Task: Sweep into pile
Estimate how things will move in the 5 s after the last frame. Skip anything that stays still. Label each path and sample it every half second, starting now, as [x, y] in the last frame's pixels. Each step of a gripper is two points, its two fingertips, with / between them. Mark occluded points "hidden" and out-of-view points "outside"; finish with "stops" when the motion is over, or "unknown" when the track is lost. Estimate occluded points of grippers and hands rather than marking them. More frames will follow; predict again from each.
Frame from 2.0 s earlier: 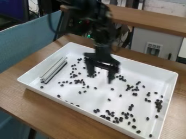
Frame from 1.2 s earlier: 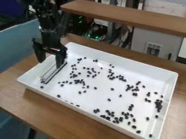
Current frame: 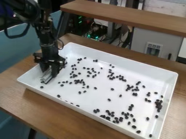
silver aluminum bar: [54, 70] [59, 64] [93, 66] [130, 79] [147, 90] [157, 96] [149, 93] [99, 80] [61, 69] [87, 72] [110, 86]
black beans: [111, 92] [111, 92] [111, 92] [111, 92] [111, 92] [111, 92] [110, 91] [99, 89] [82, 84] stops
black robot gripper: [44, 73]/[54, 77] [51, 68]/[61, 72] [84, 70]/[94, 74] [121, 86]/[132, 90] [139, 99]/[151, 102] [149, 106]/[161, 110] [140, 102]/[151, 106] [91, 86]/[102, 89] [53, 75]/[63, 77] [80, 78]/[90, 81] [102, 94]/[114, 98]

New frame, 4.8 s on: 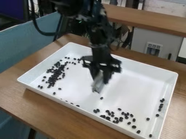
silver aluminum bar: [103, 74] [132, 103] [143, 112] [130, 109] [98, 98] [82, 84] [81, 71] [86, 64] [111, 75] [112, 77] [98, 72]
black beans: [81, 84] [81, 84] [81, 84] [79, 83] [74, 82] [71, 81] [70, 81] [69, 81] stops
black robot gripper: [95, 81]/[105, 84] [122, 112]/[136, 117] [134, 123]/[148, 127] [121, 118]/[134, 122] [90, 104]/[101, 108] [74, 89]/[85, 94] [74, 77]/[84, 82] [79, 70]/[88, 74] [103, 81]/[112, 85] [104, 83]/[114, 86] [90, 78]/[100, 81]

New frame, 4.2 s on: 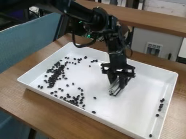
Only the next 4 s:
silver aluminum bar: [121, 80] [107, 75] [92, 70] [77, 66] [67, 60] [83, 60] [103, 74] [104, 81] [106, 81]
black beans: [69, 81] [68, 81] [68, 81] [67, 81] stops
black robot gripper: [112, 86]/[122, 89] [98, 81]/[108, 84] [84, 76]/[94, 79] [70, 71]/[80, 74] [60, 66]/[70, 68] [76, 65]/[86, 68] [95, 79]/[105, 82] [96, 85]/[109, 89] [98, 84]/[116, 89]

